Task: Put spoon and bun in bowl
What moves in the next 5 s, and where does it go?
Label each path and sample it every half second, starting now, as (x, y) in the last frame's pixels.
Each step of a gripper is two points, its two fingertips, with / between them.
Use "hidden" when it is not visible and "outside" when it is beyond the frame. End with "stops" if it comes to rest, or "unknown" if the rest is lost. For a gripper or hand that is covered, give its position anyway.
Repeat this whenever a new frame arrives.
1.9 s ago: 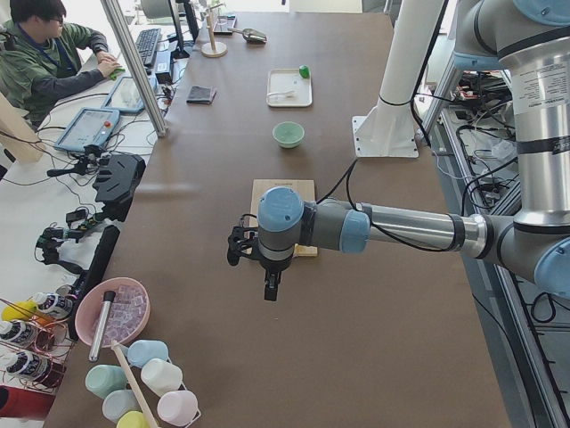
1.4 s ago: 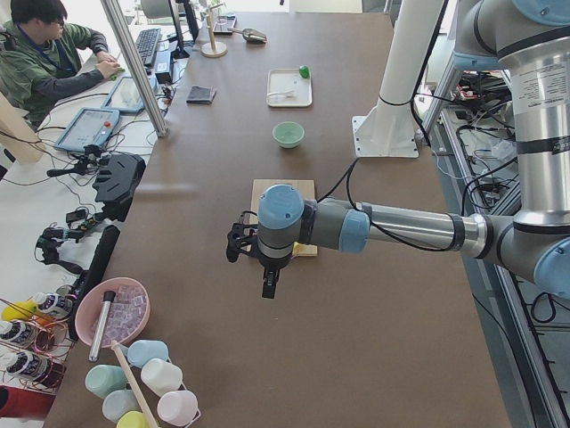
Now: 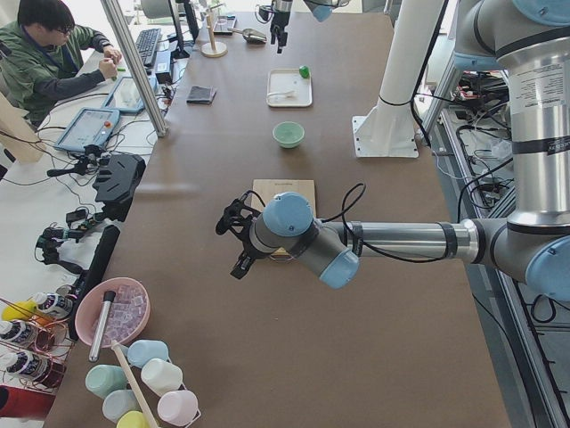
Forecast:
white spoon: (282, 94) (282, 94) (282, 94) (282, 94) (284, 94) (284, 103) (285, 113) (285, 120) (284, 125) (283, 129) (282, 130)
robot's left gripper: (237, 269)/(254, 242) (238, 271)/(254, 243) (238, 272)/(254, 244) (238, 272)/(254, 244) (238, 273)/(254, 245) (238, 275)/(254, 247) (239, 275)/(255, 247) (239, 275)/(255, 247) (242, 264)/(257, 237) (255, 224)/(267, 199) (266, 207)/(275, 186)
robot's right gripper: (279, 53)/(273, 45) (287, 87)/(281, 77) (284, 101)/(279, 92) (281, 102)/(278, 96) (279, 100)/(278, 96) (273, 102)/(273, 101) (277, 114)/(278, 113) (282, 123)/(282, 122) (274, 119)/(280, 111) (254, 92)/(257, 81) (249, 53)/(247, 45)

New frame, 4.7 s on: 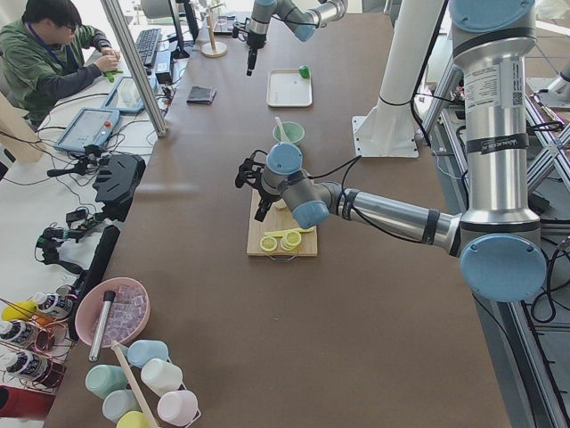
robot's left gripper: (259, 217)/(270, 194) (269, 203)/(277, 183) (272, 199)/(279, 183) (269, 199)/(276, 186) (263, 201)/(272, 187) (267, 203)/(275, 190) (272, 205)/(280, 192) (275, 205)/(280, 196) (273, 176)/(275, 172) (280, 136)/(281, 133) (281, 135)/(284, 125)
robot's right gripper: (250, 79)/(251, 69) (251, 43)/(247, 35) (255, 31)/(251, 24) (255, 30)/(251, 23) (255, 30)/(251, 23) (256, 30)/(252, 23) (256, 30)/(252, 23) (256, 30)/(252, 23) (260, 31)/(257, 24) (266, 26)/(265, 19) (267, 25)/(266, 18)

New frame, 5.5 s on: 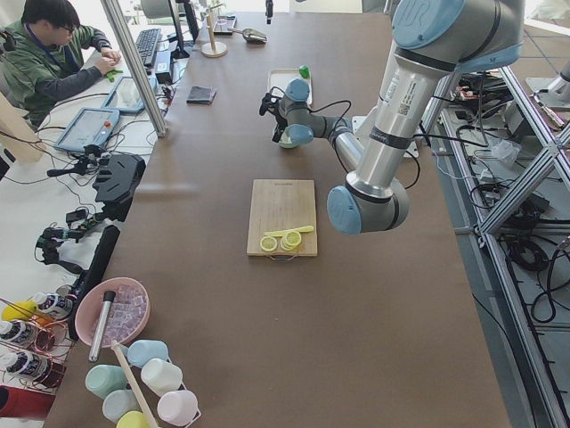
robot's left gripper: (274, 141)/(281, 123) (248, 157)/(261, 140) (220, 206)/(240, 188) (229, 269)/(250, 244) (248, 310)/(265, 279) (252, 311)/(269, 280) (256, 317)/(272, 285) stops
robot's right gripper: (269, 25)/(268, 18) (280, 29)/(278, 21) (280, 22)/(279, 15) (283, 11)/(283, 4) (295, 5)/outside (298, 8)/(297, 1) stops

